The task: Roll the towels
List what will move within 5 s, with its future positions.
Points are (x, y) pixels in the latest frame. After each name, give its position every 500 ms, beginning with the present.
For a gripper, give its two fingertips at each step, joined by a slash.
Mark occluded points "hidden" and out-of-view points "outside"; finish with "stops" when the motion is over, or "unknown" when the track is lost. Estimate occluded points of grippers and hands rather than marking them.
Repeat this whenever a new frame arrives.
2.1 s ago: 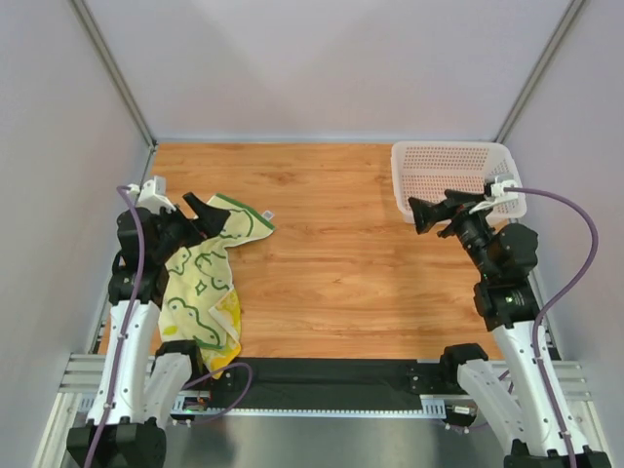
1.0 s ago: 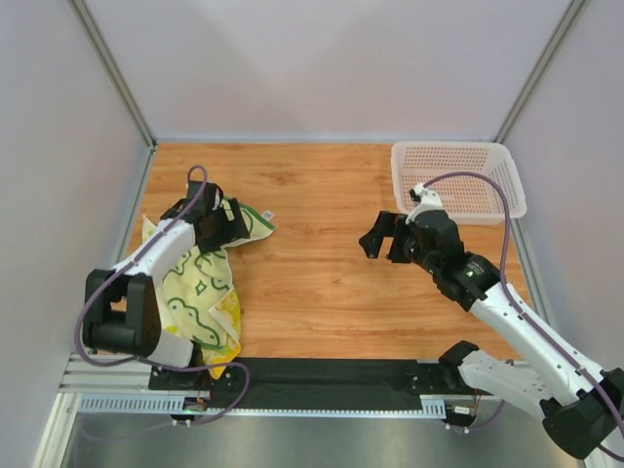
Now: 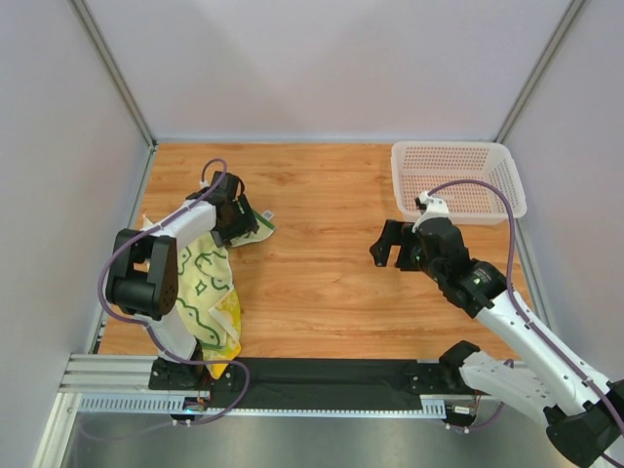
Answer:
green and cream patterned towel: (209, 265) (209, 266) (240, 263) (272, 259) (272, 259) (272, 259) (271, 259) (282, 258) (343, 252) (340, 265) (339, 265)
yellow and white patterned towel: (193, 297) (193, 297) (203, 294) (213, 291) (213, 291) (213, 291) (213, 291) (215, 290) (231, 288) (231, 287) (226, 280)
robot's left gripper: (232, 243)/(254, 232) (244, 242)/(246, 241) (274, 220)/(274, 220) (299, 253)/(325, 257) (244, 262)/(276, 260) (214, 280)/(247, 275) (210, 285)/(243, 279) (211, 286)/(244, 280) (218, 287)/(250, 282) (228, 297)/(259, 292) (224, 287)/(252, 277)
robot's right gripper: (372, 249)/(405, 250) (372, 250)/(405, 251) (375, 248)/(409, 250) (371, 245)/(405, 252) (347, 269)/(377, 274) (351, 261)/(368, 264) (345, 260)/(349, 261) (359, 239)/(359, 239) (421, 198)/(421, 198) (425, 220)/(425, 220) (425, 225)/(425, 225)

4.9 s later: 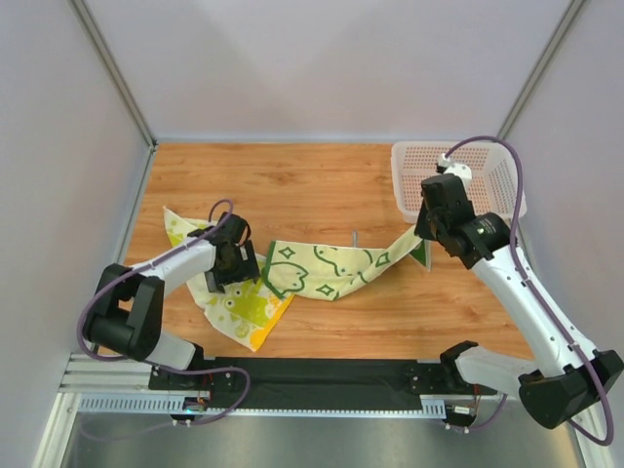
green and cream patterned towel: (339, 266) (333, 255) (332, 255) (332, 257) (332, 258) (332, 258) (332, 258) (333, 258) (326, 249) (306, 230) (313, 251)
yellow and white patterned towel: (228, 283) (212, 258) stops
robot's left gripper: (225, 290)/(254, 281) (202, 251)/(225, 239) (213, 240)/(238, 229) (243, 283)/(262, 277) (252, 281)/(267, 277) (254, 269)/(268, 266) (256, 276)/(268, 274) (263, 273)/(263, 273) (258, 261)/(258, 261) (234, 172)/(234, 172) (224, 264)/(224, 264)
robot's right gripper: (425, 224)/(425, 224) (425, 229)/(425, 229) (422, 232)/(422, 232) (420, 235)/(420, 235) (420, 236)/(420, 236) (419, 235)/(419, 235) (418, 236)/(418, 236) (418, 237)/(418, 237) (421, 236)/(421, 236) (408, 160)/(408, 160) (404, 260)/(404, 260)

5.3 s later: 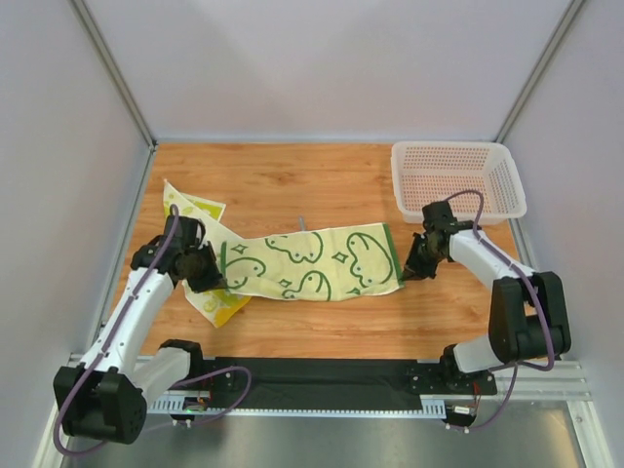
green and cream patterned towel: (317, 263) (318, 263) (318, 263) (318, 263) (319, 268) (320, 276) (318, 278) (315, 271) (316, 267) (317, 262) (316, 261)
robot's left gripper: (226, 285)/(226, 285) (228, 284)/(228, 284) (227, 282)/(227, 282) (228, 284)/(228, 284) (229, 286)/(229, 286) (227, 311)/(227, 311) (231, 311)/(231, 311) (235, 297)/(235, 297) (229, 281)/(229, 281) (227, 266)/(227, 265) (212, 255)/(225, 238)
robot's right gripper: (401, 278)/(402, 278) (404, 261)/(407, 263) (399, 292)/(409, 298) (400, 292)/(400, 292) (411, 283)/(411, 283) (424, 292)/(424, 292) (417, 282)/(417, 282) (410, 251)/(410, 251) (403, 236)/(403, 236) (397, 220)/(403, 225) (396, 207)/(412, 217)

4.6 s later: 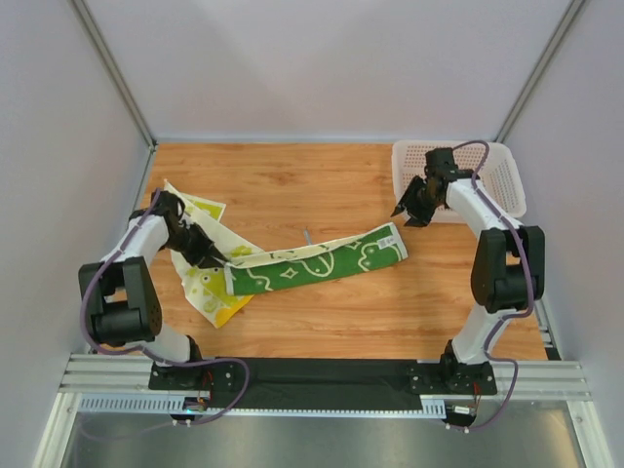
white perforated plastic basket: (457, 180) (457, 179) (457, 179) (457, 183) (454, 201) (453, 205) (454, 191) (459, 174) (461, 168) stops
robot's left gripper: (224, 265)/(227, 261) (209, 254)/(222, 237) (195, 272)/(211, 257) (201, 274)/(218, 261) (201, 271)/(218, 259) (209, 272)/(227, 262) (213, 274)/(231, 265) (216, 275)/(234, 267) (212, 272)/(230, 265) stops
robot's right gripper: (394, 216)/(405, 224) (398, 208)/(414, 218) (400, 247)/(415, 255) (402, 252)/(406, 254) (392, 281)/(402, 286) (406, 262)/(429, 273) (432, 232)/(450, 245) (465, 206)/(480, 218) (411, 237)/(425, 249) (388, 278)/(400, 287) (387, 286)/(397, 293)

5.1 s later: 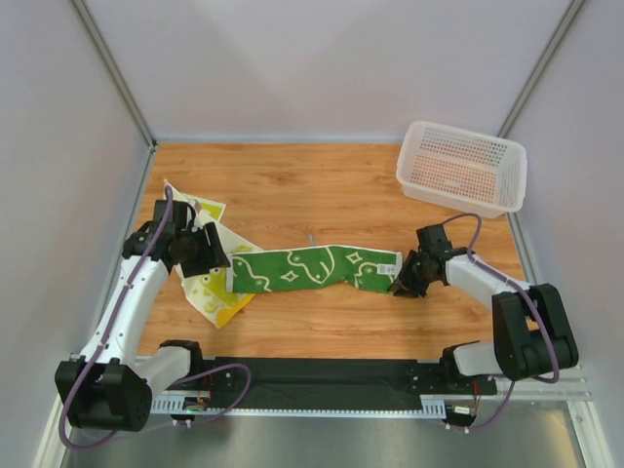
green and cream patterned towel: (314, 269) (321, 268) (321, 268) (321, 268) (322, 266) (326, 268) (316, 268) (299, 269) (289, 269) stops
robot's left gripper: (210, 271)/(229, 264) (209, 271)/(228, 264) (209, 271)/(228, 264) (209, 271)/(228, 264) (209, 271)/(228, 264) (209, 271)/(228, 264) (209, 271)/(228, 264) (209, 268)/(228, 262) (178, 263)/(201, 253) (172, 265)/(195, 253) (171, 266)/(194, 254)
robot's right gripper: (390, 290)/(394, 293) (406, 267)/(415, 273) (405, 270)/(426, 281) (407, 273)/(421, 281) (411, 269)/(413, 270) (416, 272)/(416, 272) (380, 247)/(380, 247) (310, 245)/(310, 245) (272, 257)/(273, 257) (257, 272)/(257, 272) (238, 285)/(258, 275)

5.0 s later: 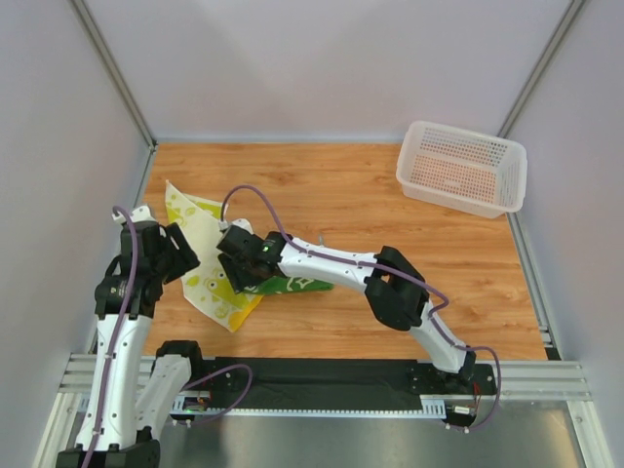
robot's left gripper: (171, 266)/(194, 254) (194, 260)/(214, 252) (233, 266)/(251, 261) (245, 267)/(260, 263) (253, 259)/(253, 259) (243, 260)/(243, 260) (232, 269)/(246, 265) (246, 268)/(256, 265) (252, 291)/(260, 289) (251, 282)/(260, 280) (249, 253)/(262, 252)
robot's right gripper: (239, 286)/(259, 276) (289, 241)/(312, 236) (327, 262)/(346, 261) (328, 260)/(347, 259) (330, 263)/(348, 262) (329, 264)/(346, 263) (329, 263)/(344, 262) (310, 265)/(311, 265) (320, 281)/(320, 281) (327, 286)/(327, 286) (348, 271)/(350, 271)

